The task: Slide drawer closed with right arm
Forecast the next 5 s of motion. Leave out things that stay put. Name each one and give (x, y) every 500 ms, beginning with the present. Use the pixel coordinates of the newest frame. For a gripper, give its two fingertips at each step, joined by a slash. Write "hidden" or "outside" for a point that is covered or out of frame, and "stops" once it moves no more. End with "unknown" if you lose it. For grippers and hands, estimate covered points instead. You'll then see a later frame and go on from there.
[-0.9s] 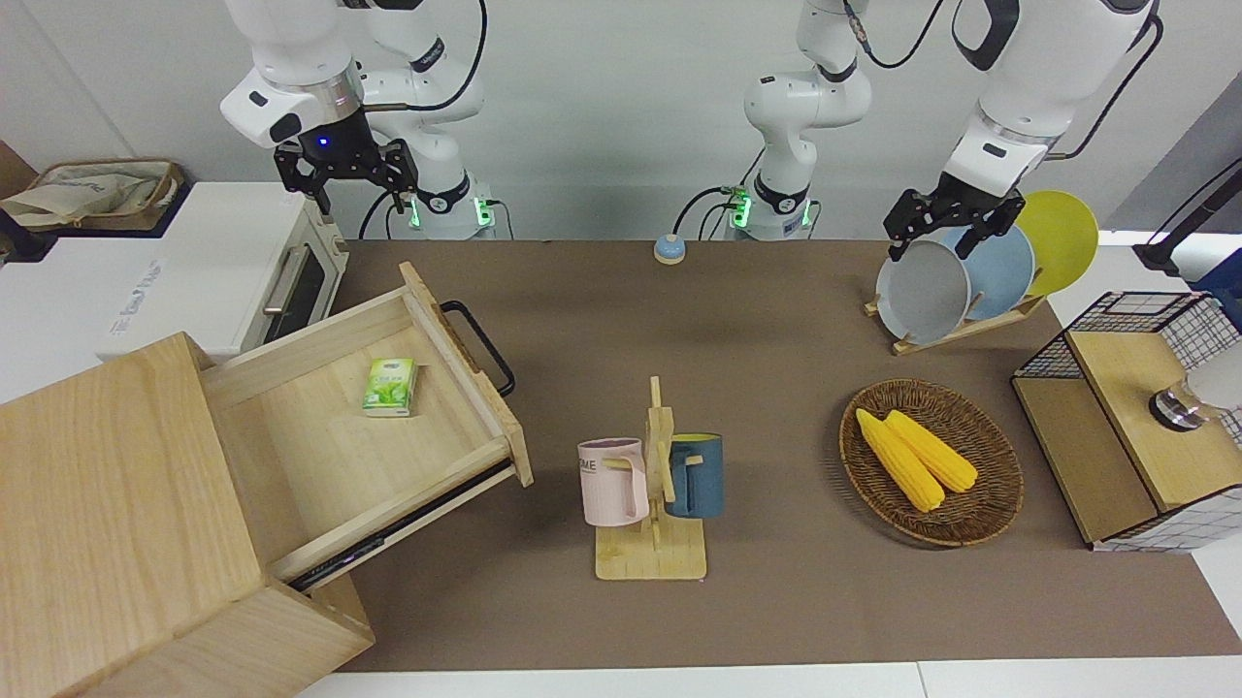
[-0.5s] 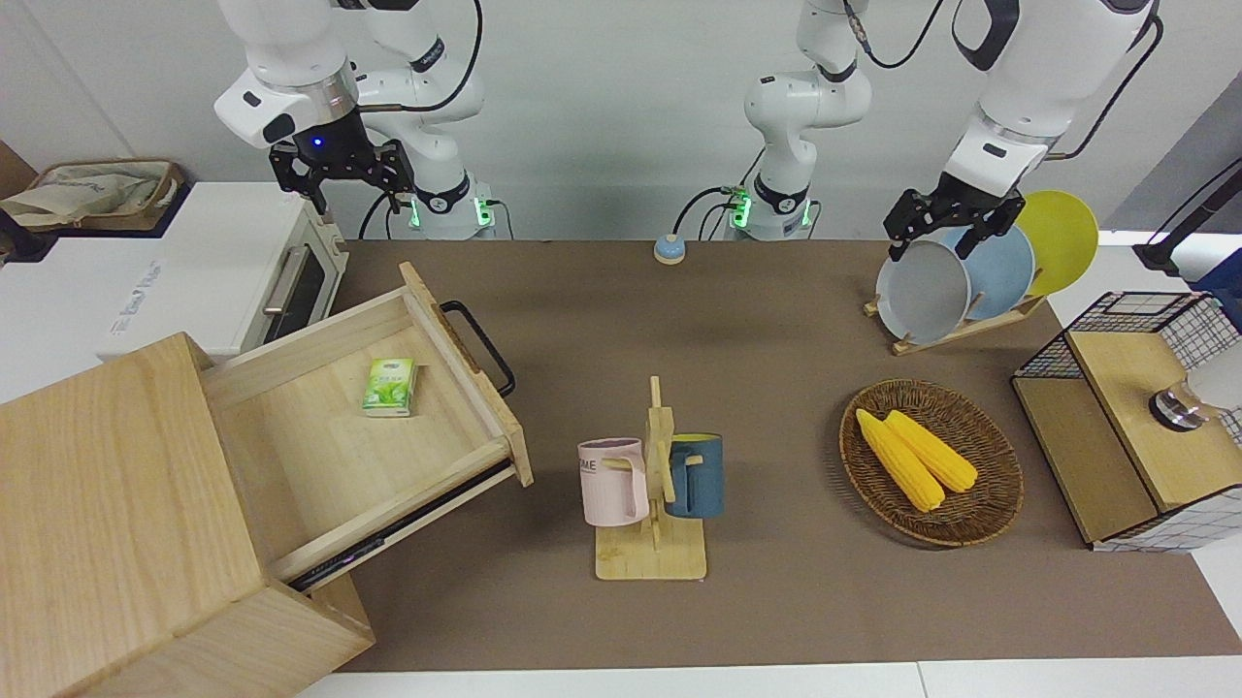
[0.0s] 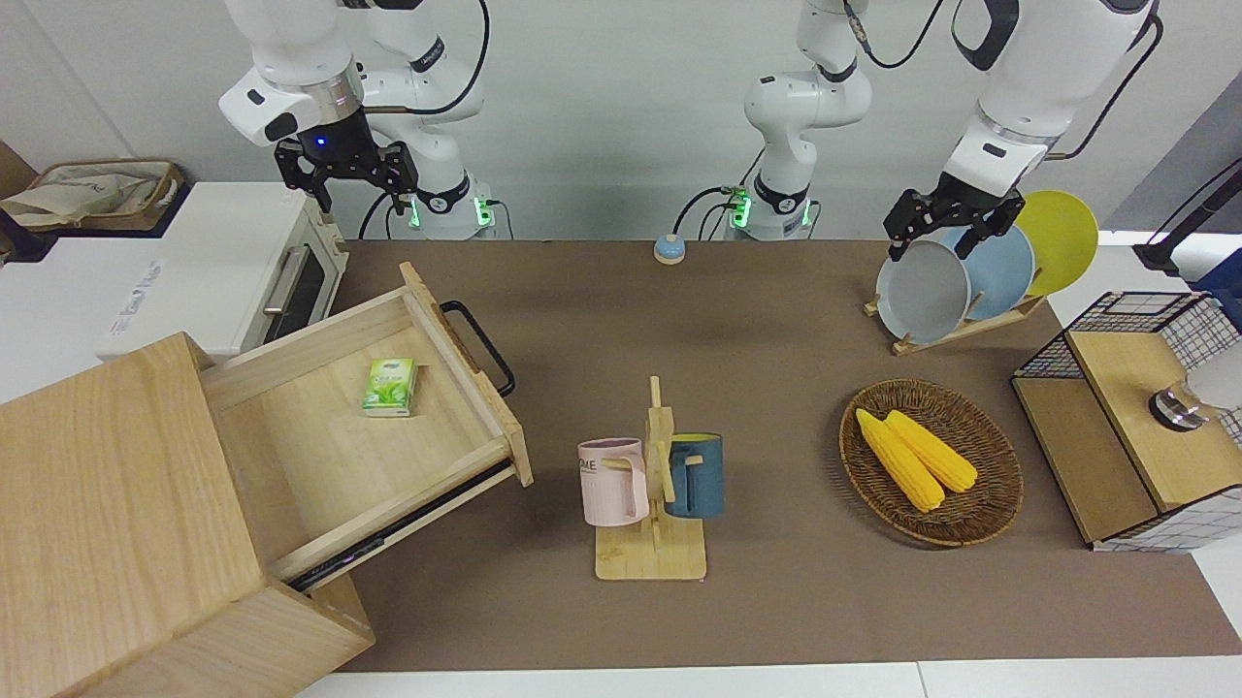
wooden drawer with black handle: (361, 421) (361, 421) (361, 421) (361, 421) (361, 421) (361, 421) (361, 421) (353, 425) (332, 436) (295, 455) (258, 473)
small green box: (390, 386) (390, 386) (390, 386) (390, 386) (390, 386) (390, 386) (390, 386) (383, 389) (360, 400) (319, 420) (278, 440)
left gripper: (324, 213)/(402, 211) (359, 213)/(404, 219) (399, 209)/(414, 217) (440, 210)/(451, 217) (509, 247)/(516, 258) (527, 269)/(533, 279) (500, 286)/(506, 298) (474, 301)/(480, 314) (441, 316)/(446, 329) (397, 330)/(403, 343) (353, 343)/(359, 357)

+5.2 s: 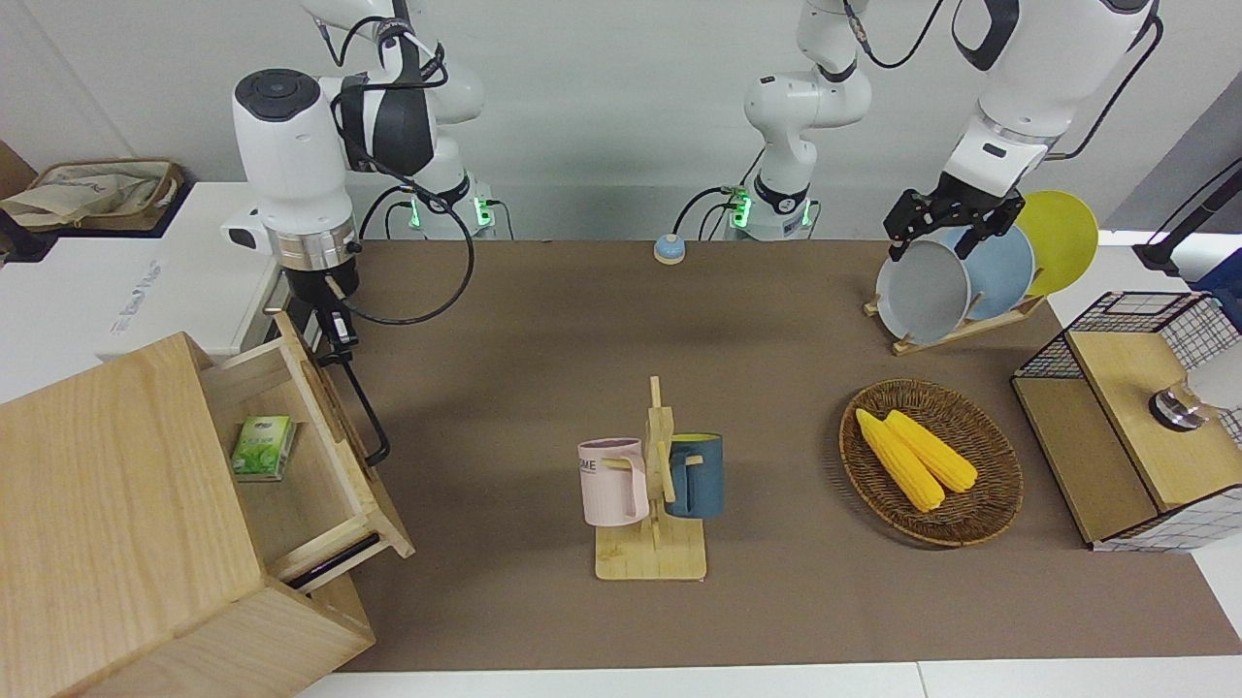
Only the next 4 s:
wooden drawer with black handle: (243, 481) (236, 485) (188, 512) (173, 520) (159, 527) stops
left gripper: (336, 349)/(342, 363) (317, 354)/(323, 368) (268, 372)/(274, 388) (248, 372)/(253, 388) (231, 372)/(235, 388) (231, 370)/(237, 385) (247, 344)/(266, 357) (289, 274)/(351, 281) (289, 270)/(368, 271)

